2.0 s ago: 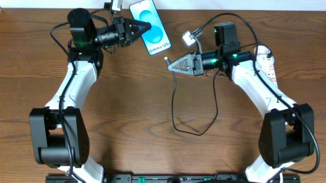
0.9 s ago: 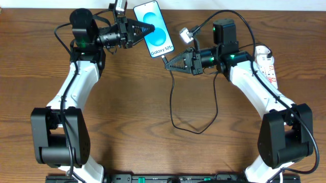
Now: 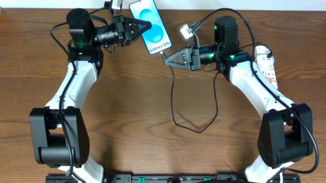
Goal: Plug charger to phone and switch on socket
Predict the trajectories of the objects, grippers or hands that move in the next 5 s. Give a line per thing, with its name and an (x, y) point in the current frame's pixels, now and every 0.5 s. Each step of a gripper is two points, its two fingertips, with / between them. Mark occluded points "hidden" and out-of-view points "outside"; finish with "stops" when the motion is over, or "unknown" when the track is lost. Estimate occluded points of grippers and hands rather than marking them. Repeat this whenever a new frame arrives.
Galaxy smartphone with blue screen: (150, 26) (149, 24) (147, 23) (145, 23) (145, 24) (146, 26) (145, 28) (143, 30) (138, 32) (151, 44) (159, 58)
black charging cable: (215, 91) (213, 91) (212, 90) (212, 90) (211, 90) (209, 91) (209, 91) (211, 94) (220, 98) stops
robot's left gripper: (150, 25)/(150, 25) (149, 23)/(149, 23) (146, 22)/(146, 21) (145, 22)/(145, 22) (145, 24)/(145, 23) (146, 26)/(146, 25) (146, 29)/(146, 29) (139, 30)/(139, 29) (136, 33)/(136, 33) (150, 44)/(150, 43) (160, 59)/(160, 58)
robot's right gripper: (164, 63)/(164, 63) (159, 62)/(159, 62) (158, 60)/(158, 60) (160, 58)/(160, 58) (157, 61)/(157, 61) (157, 63)/(157, 63) (157, 65)/(157, 65) (168, 73)/(168, 73) (184, 80)/(184, 80) (181, 76)/(190, 76) (179, 63)/(187, 62)

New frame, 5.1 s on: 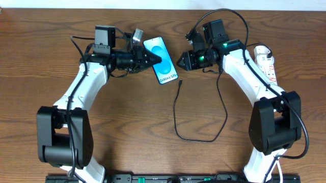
Galaxy smartphone with blue screen: (160, 60) (163, 65) (160, 65) (159, 65) (151, 66) (143, 53) (132, 47) stops
robot's left gripper: (161, 60)/(161, 60) (163, 65)/(163, 64) (161, 64)/(161, 64) (161, 64)/(161, 63) (159, 63)/(160, 63) (150, 49)/(150, 48) (141, 43)/(141, 42) stops
robot's right gripper: (177, 64)/(185, 62) (170, 67)/(176, 65) (167, 66)/(173, 65) (165, 65)/(170, 63) (158, 68)/(163, 66) (161, 75)/(168, 74) (172, 81)/(178, 81) (177, 85)/(181, 86) (178, 86)/(179, 86) (171, 85)/(171, 85) (171, 89)/(174, 89)

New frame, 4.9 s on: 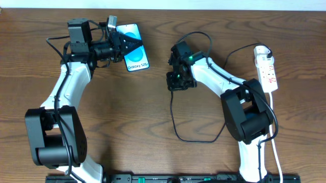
Galaxy smartphone with blue screen: (132, 47) (132, 45) (132, 39) (125, 29) (117, 22) (116, 22) (118, 24) (120, 26) (123, 28) (118, 27) (117, 27)
black charging cable: (222, 100) (221, 98) (219, 96) (212, 93) (206, 90) stops
robot's left gripper: (141, 43)/(141, 42) (141, 43)/(141, 42) (142, 32)/(142, 32) (133, 23)/(133, 22) (125, 15)/(125, 14) (125, 15)/(125, 15) (126, 19)/(126, 18) (129, 21)/(129, 21) (132, 22)/(132, 22) (127, 21)/(127, 20) (127, 21)/(127, 20)
robot's right gripper: (171, 88)/(174, 88) (171, 88)/(171, 88) (158, 76)/(158, 76) (146, 71)/(146, 71) (137, 66)/(137, 66) (137, 69)/(137, 69) (132, 71)/(132, 71) (132, 70)/(132, 70) (133, 70)/(133, 70) (133, 71)/(133, 71) (134, 68)/(134, 68)

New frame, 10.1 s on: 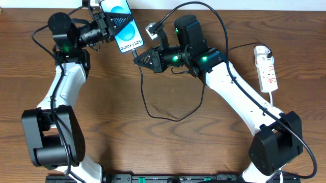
Galaxy smartphone with blue screen: (122, 24) (124, 28) (127, 36) (134, 57) (140, 68) (138, 74) (136, 78) (135, 79) stops
black charging cable: (204, 90) (203, 92) (203, 94) (206, 101) (212, 105) (213, 107) stops
robot's left gripper: (132, 18)/(132, 17) (135, 21)/(135, 21) (137, 33)/(137, 32) (146, 54)/(146, 53) (147, 67)/(148, 67) (142, 73)/(142, 73) (139, 77)/(143, 74) (135, 78)/(145, 71) (126, 81)/(138, 73) (117, 83)/(130, 75) (104, 69)/(122, 59)
robot's right gripper: (134, 63)/(134, 63) (136, 70)/(140, 68) (156, 56)/(161, 54) (172, 55)/(179, 55) (174, 62)/(183, 61) (173, 63)/(182, 62) (172, 63)/(182, 62) (173, 63)/(182, 62) (173, 63)/(183, 62) (173, 64)/(183, 63) (179, 64)/(188, 63)

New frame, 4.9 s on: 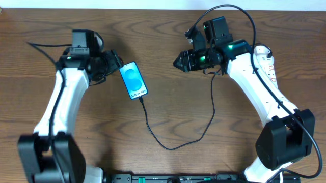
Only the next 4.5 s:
robot's right gripper: (175, 65)/(184, 63) (225, 53)/(233, 56) (275, 50)/(276, 51) (287, 49)/(287, 49) (281, 60)/(281, 60) (279, 64)/(279, 64) (276, 62)/(276, 62) stops

